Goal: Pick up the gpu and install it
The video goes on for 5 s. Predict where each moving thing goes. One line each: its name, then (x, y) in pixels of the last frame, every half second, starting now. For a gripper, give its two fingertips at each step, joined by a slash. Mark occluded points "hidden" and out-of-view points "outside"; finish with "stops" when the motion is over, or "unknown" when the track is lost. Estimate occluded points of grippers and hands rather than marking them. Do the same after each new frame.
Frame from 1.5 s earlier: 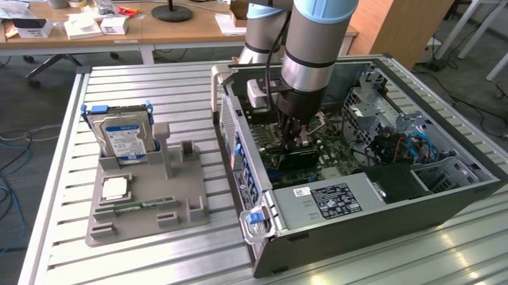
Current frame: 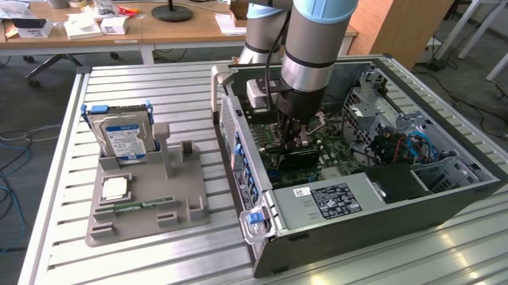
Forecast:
robot gripper: (286, 156)/(284, 152) (286, 156)/(284, 152) (286, 156)/(284, 152) (286, 157)/(284, 151) (287, 156)/(284, 149) (288, 153)/(285, 146) (289, 150)/(286, 143) (290, 147)/(287, 140) (291, 144)/(288, 137) (293, 142)/(290, 136) (295, 140)/(292, 134)

